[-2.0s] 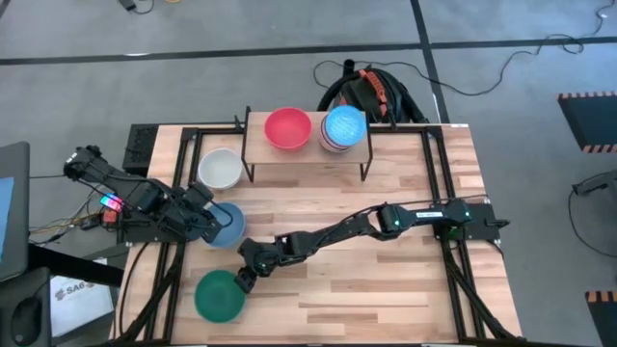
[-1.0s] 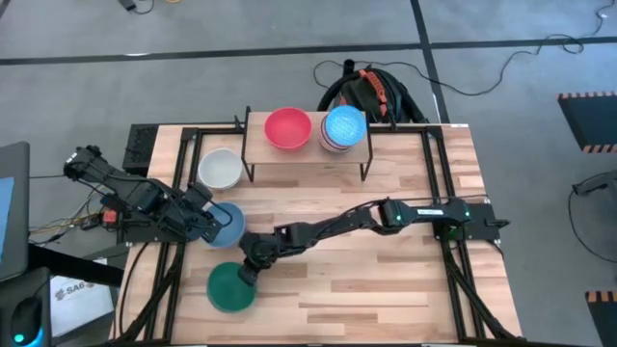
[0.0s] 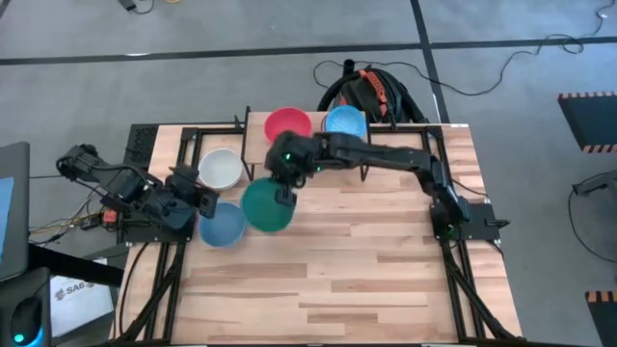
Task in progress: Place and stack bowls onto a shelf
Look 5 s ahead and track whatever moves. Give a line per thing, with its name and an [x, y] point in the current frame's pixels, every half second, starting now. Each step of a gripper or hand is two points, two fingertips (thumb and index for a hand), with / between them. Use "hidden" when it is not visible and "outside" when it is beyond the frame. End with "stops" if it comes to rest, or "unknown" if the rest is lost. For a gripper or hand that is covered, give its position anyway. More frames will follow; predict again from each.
green bowl: [267, 204] [284, 135] [289, 121] [290, 120] [288, 122] [286, 124] [286, 131] stops
human hand: outside outside outside [330, 342]/[332, 330] [327, 339]/[333, 325] [328, 337]/[326, 321] [333, 339]/[324, 319] outside outside outside outside
robot's left gripper: [215, 191]/[220, 194] [214, 179]/[220, 180] [220, 175]/[227, 176] [228, 178]/[234, 178] [230, 181]/[236, 182] [230, 181]/[236, 182] [230, 182]/[236, 183] [224, 184]/[231, 184] [222, 195]/[228, 198] [216, 206]/[221, 211] [213, 212]/[218, 218]
robot's right gripper: [270, 181]/[270, 180] [291, 110]/[291, 110] [302, 89]/[303, 88] [298, 99]/[299, 97] [295, 99]/[297, 95] [292, 100]/[295, 92] [289, 107]/[291, 101] [284, 103]/[286, 97] [262, 150]/[264, 143] [257, 197]/[261, 192] [256, 194]/[261, 191]

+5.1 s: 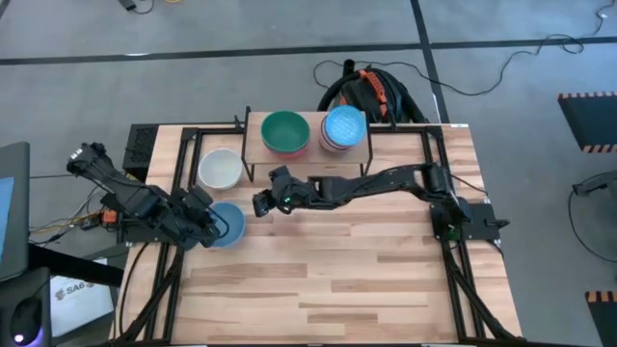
blue bowl: [222, 225] [222, 225] [222, 227] [229, 224] [234, 230] [244, 233] [258, 227] [266, 205] [273, 161] [282, 121] [292, 119]
robot's left gripper: [212, 215]/[216, 220] [207, 223]/[212, 228] [205, 222]/[210, 227] [205, 221]/[210, 226] [205, 221]/[211, 225] [206, 218]/[212, 223] [222, 214]/[227, 219] [238, 211]/[242, 216] [243, 176]/[247, 182] [237, 130]/[246, 137] [241, 124]/[251, 129]
robot's right gripper: [254, 196]/[259, 194] [238, 220]/[246, 215] [239, 219]/[250, 213] [246, 219]/[257, 213] [250, 223]/[250, 223] [255, 222]/[256, 221] [271, 212]/[271, 212] [280, 187]/[280, 187] [291, 140]/[292, 139] [302, 91]/[303, 90] [308, 94]/[308, 93]

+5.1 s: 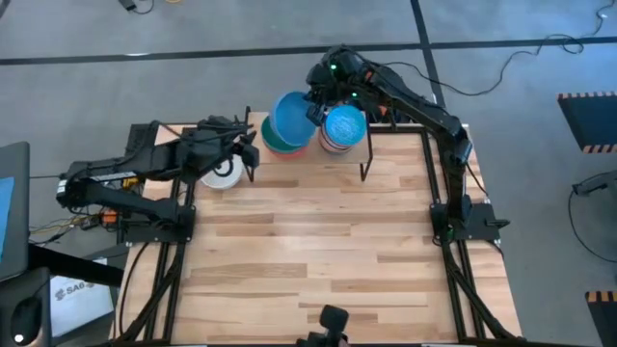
blue bowl: [294, 119] [289, 122] [289, 125] [288, 128] stops
robot's left gripper: [246, 125]/[255, 130] [251, 128]/[260, 132] [250, 128]/[259, 133] [243, 133]/[253, 138] [239, 136]/[249, 140] [237, 137]/[247, 141] [238, 139]/[247, 143] [238, 141]/[247, 145] [232, 148]/[242, 152] [230, 178]/[238, 183] [222, 201]/[226, 209]
robot's right gripper: [304, 96]/[305, 95] [298, 100]/[298, 98] [294, 104]/[297, 97] [283, 106]/[285, 100] [278, 103]/[280, 96] [273, 105]/[274, 101] [275, 106]/[276, 104] [278, 109]/[279, 106] [272, 108]/[272, 105] [247, 156]/[247, 153] [235, 202]/[236, 197]

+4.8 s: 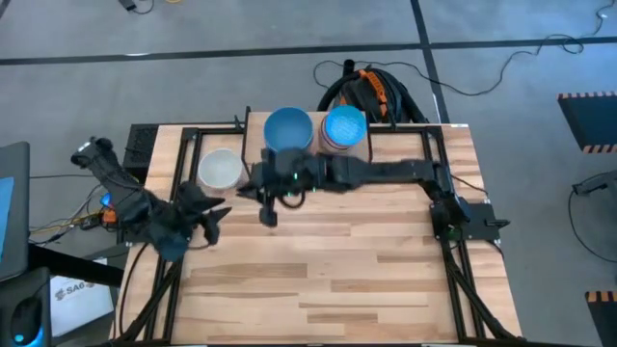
robot's left gripper: [228, 200]/[233, 207] [216, 190]/[221, 198] [210, 176]/[214, 184] [207, 170]/[212, 177] [206, 167]/[211, 175] [206, 167]/[211, 174] [206, 167]/[211, 174] [208, 169]/[213, 176] [213, 180]/[218, 187] [213, 184]/[218, 189] [208, 192]/[214, 196]
robot's right gripper: [238, 191]/[238, 187] [229, 209]/[230, 205] [220, 201]/[221, 198] [218, 202]/[218, 199] [216, 198]/[216, 188] [222, 201]/[221, 193] [222, 197]/[221, 188] [224, 195]/[223, 187] [221, 198]/[221, 189] [230, 195]/[230, 187] [233, 202]/[233, 194]

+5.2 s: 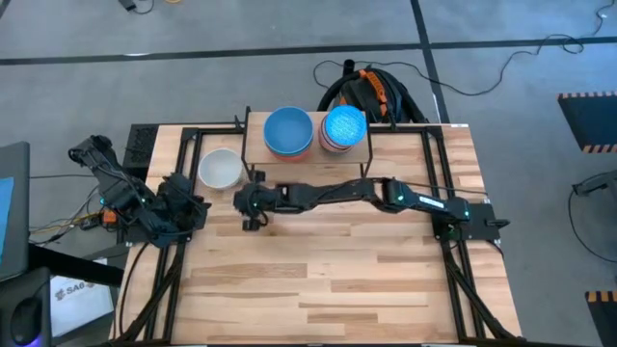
robot's left gripper: [206, 200]/[212, 204] [209, 186]/[215, 190] [207, 190]/[214, 194] [203, 179]/[210, 181] [196, 169]/[205, 170] [198, 159]/[207, 160] [197, 164]/[206, 164] [198, 176]/[206, 176] [198, 171]/[206, 170] [204, 173]/[211, 172] [207, 171]/[207, 171]
robot's right gripper: [236, 202]/[237, 193] [240, 188]/[241, 178] [247, 130]/[251, 120] [259, 224]/[264, 216] [273, 255]/[278, 249] [266, 245]/[271, 240] [270, 239]/[273, 233] [274, 239]/[277, 233] [274, 234]/[277, 228] [277, 235]/[280, 230] [279, 236]/[282, 230]

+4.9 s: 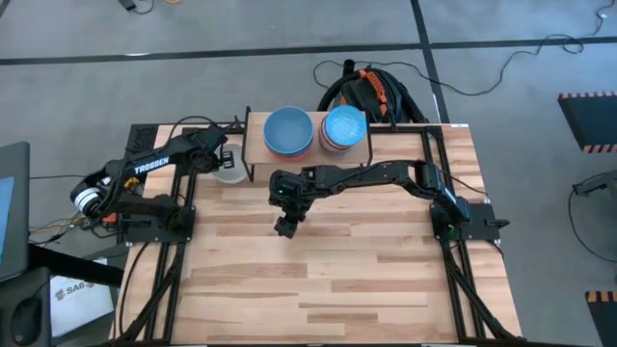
white bowl: [228, 164] [221, 158] [218, 151] [238, 143] [268, 147] [284, 147] [288, 147] [293, 140] [292, 110] [291, 123] [293, 125]
robot's left gripper: [209, 170]/[209, 170] [195, 165]/[195, 165] [200, 149]/[200, 149] [221, 133]/[221, 133] [248, 124]/[248, 124] [263, 124]/[263, 124] [268, 126]/[268, 126] [266, 122]/[275, 130] [237, 110]/[252, 120] [239, 115]/[254, 123] [254, 120]/[268, 128]
robot's right gripper: [279, 236]/[282, 230] [274, 235]/[277, 229] [265, 226]/[268, 220] [283, 147]/[288, 137] [285, 135]/[293, 113] [296, 133]/[303, 112] [300, 126]/[305, 115] [303, 113]/[303, 112] [300, 91]/[301, 91] [297, 104]/[297, 103] [295, 106]/[296, 105]

